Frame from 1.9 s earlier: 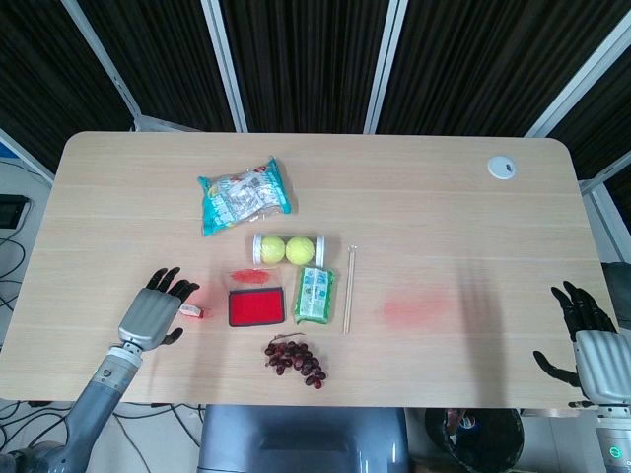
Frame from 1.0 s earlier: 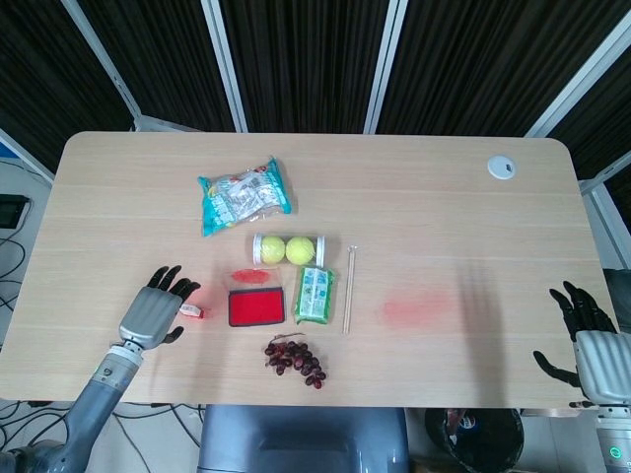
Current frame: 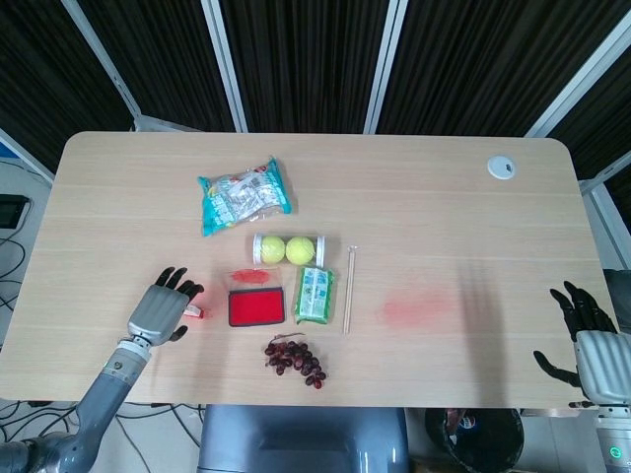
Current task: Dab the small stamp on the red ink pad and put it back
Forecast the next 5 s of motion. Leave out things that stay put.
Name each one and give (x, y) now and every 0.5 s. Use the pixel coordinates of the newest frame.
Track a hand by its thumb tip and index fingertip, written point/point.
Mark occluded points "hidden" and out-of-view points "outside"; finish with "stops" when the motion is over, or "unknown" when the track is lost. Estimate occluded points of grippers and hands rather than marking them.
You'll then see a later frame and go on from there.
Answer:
small white and red stamp: (191, 311) (191, 311) (191, 311) (191, 311) (191, 311) (191, 311) (194, 308) (215, 308) (231, 303) (244, 305) (245, 307)
left robot hand: (185, 328)/(202, 289) (190, 325)/(205, 294) (190, 323)/(202, 299) (191, 320)/(200, 302) (189, 319)/(197, 304) (188, 318)/(195, 305) (191, 314)/(197, 301) (209, 314)/(216, 302) (226, 310)/(234, 296) (239, 312)/(247, 299) (240, 314)/(248, 301)

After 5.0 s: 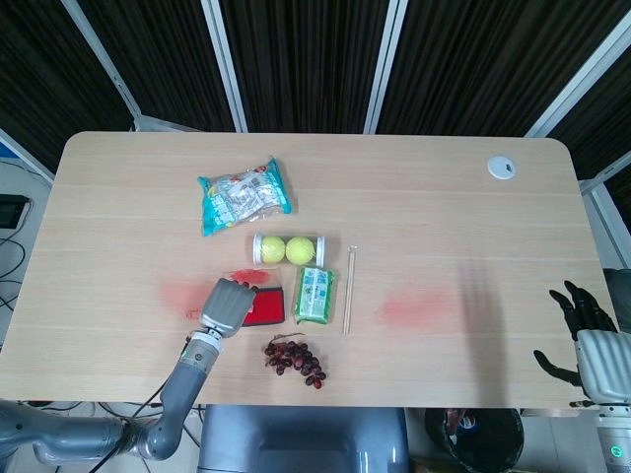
small white and red stamp: (245, 307) (244, 305) (234, 307) (211, 303) (198, 305) (194, 307) (192, 309) stops
left robot hand: (240, 314)/(248, 301) (239, 311)/(247, 298) (229, 313)/(238, 300) (206, 310)/(215, 296) (194, 312)/(202, 298) (190, 314)/(199, 300) (188, 316)/(197, 301) stops

